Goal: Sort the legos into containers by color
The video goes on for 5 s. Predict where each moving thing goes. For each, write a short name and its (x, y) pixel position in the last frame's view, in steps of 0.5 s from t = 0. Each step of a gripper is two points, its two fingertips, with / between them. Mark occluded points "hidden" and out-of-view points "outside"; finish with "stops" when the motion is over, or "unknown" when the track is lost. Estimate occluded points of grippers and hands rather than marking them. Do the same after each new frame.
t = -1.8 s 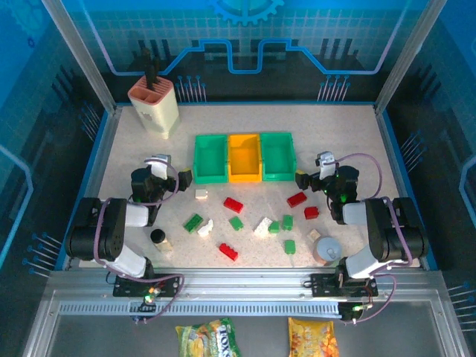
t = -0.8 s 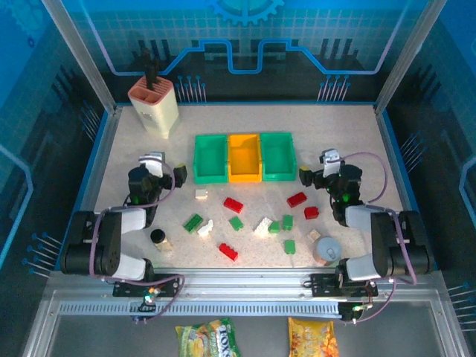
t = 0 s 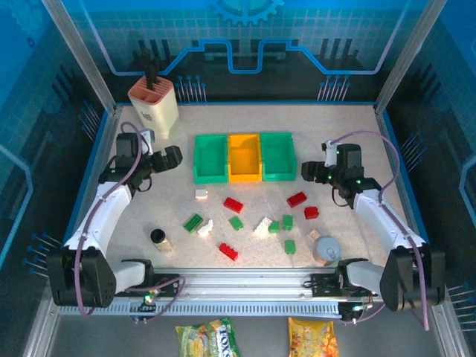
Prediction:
dark red lego brick: (297, 199) (297, 199) (297, 199) (297, 199) (297, 199) (296, 197) (294, 193) (292, 188) (280, 166) (274, 152) (276, 149)
robot's left gripper: (154, 160)/(177, 154) (162, 171)/(184, 164) (162, 170)/(184, 164) (164, 171)/(186, 167) (165, 170)/(186, 166) (165, 170)/(186, 165) (164, 169)/(186, 165) (161, 176)/(183, 171) (159, 190)/(182, 185) (159, 192)/(182, 189) (161, 192)/(184, 189)
robot's right gripper: (305, 167)/(325, 167) (286, 187)/(305, 185) (286, 197)/(306, 192) (285, 203)/(306, 196) (289, 204)/(307, 196) (289, 203)/(305, 196) (290, 203)/(304, 197) (287, 195)/(301, 190) (271, 166)/(286, 166) (267, 152)/(281, 152) (270, 148)/(284, 149)

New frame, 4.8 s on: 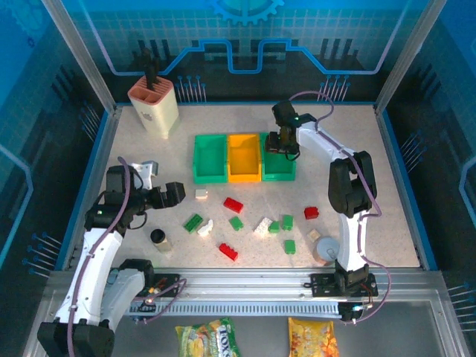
robot's left gripper: (160, 192)/(183, 189) (161, 192)/(184, 190) (161, 192)/(184, 190) (163, 194)/(186, 191) (186, 197)/(209, 197) (213, 198)/(235, 204) (223, 199)/(242, 208) (225, 201)/(242, 211) (227, 203)/(240, 211) (232, 198)/(246, 205) (255, 180)/(270, 184)
robot's right gripper: (270, 149)/(284, 151) (268, 145)/(285, 147) (270, 137)/(289, 140) (278, 159)/(298, 160) (288, 181)/(307, 181) (304, 185)/(323, 187) (306, 187)/(326, 189) stops

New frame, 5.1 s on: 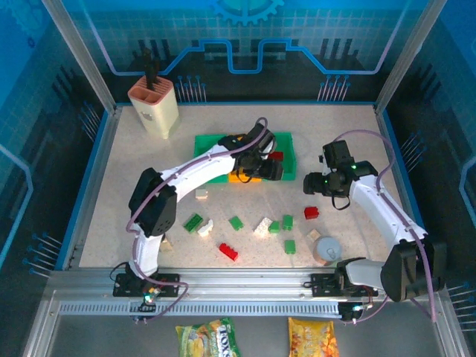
robot's left gripper: (262, 174)/(277, 176) (276, 159)/(291, 158) (272, 160)/(288, 159) (271, 159)/(289, 158) (265, 158)/(282, 157) (222, 173)/(239, 172) (178, 173)/(195, 169) (171, 175)/(189, 171) (168, 181)/(186, 179) (169, 176)/(187, 174) (170, 176)/(187, 174)
robot's right gripper: (309, 188)/(328, 190) (310, 183)/(330, 185) (316, 181)/(336, 184) (315, 181)/(335, 183) (312, 183)/(331, 186) (301, 200)/(318, 202) (290, 211)/(306, 211) (283, 220)/(296, 220) (286, 222)/(294, 223) (274, 194)/(282, 195) (245, 164)/(253, 164)

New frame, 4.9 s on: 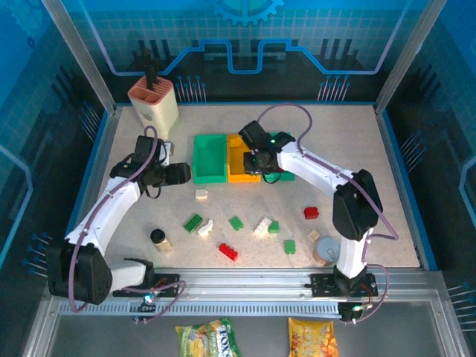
robot's left gripper: (169, 176)/(187, 174) (170, 176)/(188, 174) (170, 176)/(188, 175) (172, 178)/(190, 176) (173, 183)/(190, 181) (168, 189)/(186, 185) (164, 199)/(183, 192) (175, 214)/(196, 205) (179, 231)/(200, 218) (185, 230)/(203, 217) (186, 225)/(205, 211)
robot's right gripper: (251, 169)/(258, 169) (240, 156)/(247, 156) (232, 148)/(243, 148) (235, 143)/(247, 142) (249, 156)/(261, 156) (257, 160)/(270, 159) (263, 163)/(275, 163) (279, 164)/(291, 165) (286, 163)/(298, 165) stops

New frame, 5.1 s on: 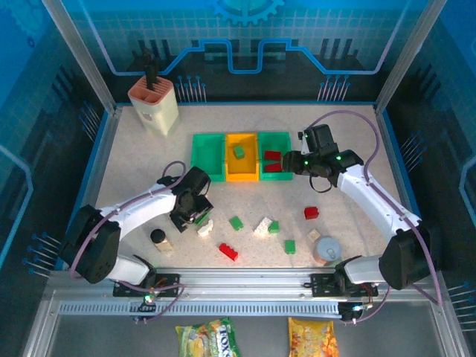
long green lego brick: (201, 217) (200, 218) (199, 219) hidden hidden hidden hidden (241, 158) stops
robot's left gripper: (187, 225)/(205, 212) (190, 225)/(203, 216) (189, 223)/(211, 208) (193, 227)/(210, 215) (195, 220)/(210, 210) (209, 187)/(225, 182) (230, 159)/(246, 159) (234, 160)/(250, 161) (232, 159)/(252, 161) (232, 155)/(252, 155) (210, 175)/(230, 175)
robot's right gripper: (286, 163)/(298, 164) (286, 163)/(298, 164) (287, 162)/(299, 163) (287, 161)/(299, 162) (290, 160)/(302, 161) (305, 166)/(317, 168) (315, 173)/(327, 175) (316, 175)/(329, 177) (316, 175)/(329, 177) (313, 175)/(327, 177) (303, 184)/(316, 185)

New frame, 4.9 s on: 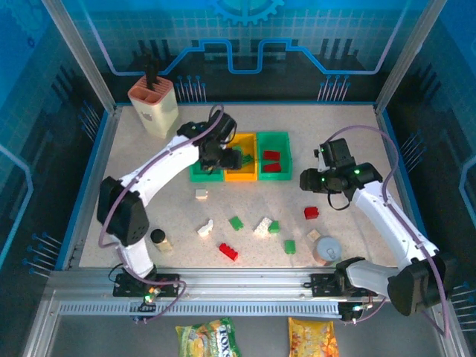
white lego brick: (205, 228) (205, 229) (205, 230) (208, 233) (208, 232) (208, 228) (208, 206) (206, 174) (208, 157) stops
robot's left gripper: (215, 166)/(235, 166) (200, 208)/(217, 208) (201, 226)/(216, 227) (205, 232)/(216, 233) (206, 235)/(214, 235) (206, 231)/(213, 231) (209, 210)/(215, 209) (204, 172)/(210, 172) (206, 159)/(212, 159) (207, 157)/(214, 158) (206, 155)/(215, 156)
robot's right gripper: (304, 182)/(317, 183) (300, 190)/(313, 191) (301, 190)/(313, 191) (301, 191)/(313, 191) stops

